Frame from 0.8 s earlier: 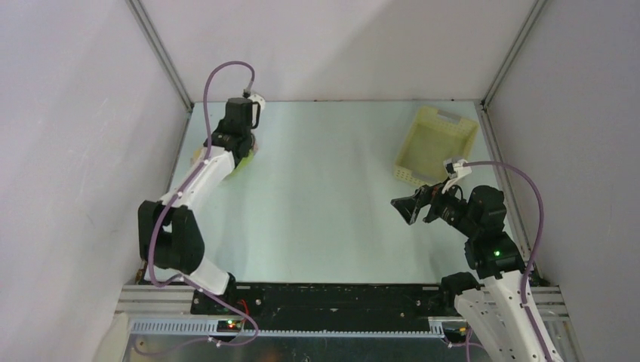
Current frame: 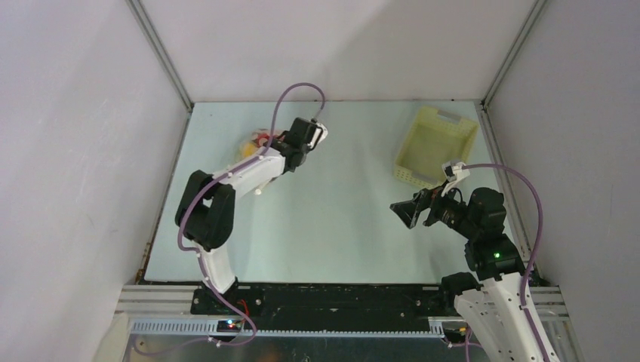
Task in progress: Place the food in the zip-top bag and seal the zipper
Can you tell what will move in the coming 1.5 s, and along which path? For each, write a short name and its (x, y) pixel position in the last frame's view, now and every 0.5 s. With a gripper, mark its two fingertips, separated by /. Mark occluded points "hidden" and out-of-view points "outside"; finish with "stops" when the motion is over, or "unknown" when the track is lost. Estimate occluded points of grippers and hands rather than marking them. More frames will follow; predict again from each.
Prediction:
left gripper: (295, 162)/(287, 156) (325, 144)/(296, 133) (243, 145)/(195, 163) (212, 185)/(172, 202)
right gripper: (390, 206)/(410, 228) (390, 204)/(410, 226) (398, 204)/(414, 224) (408, 206)/(419, 226)

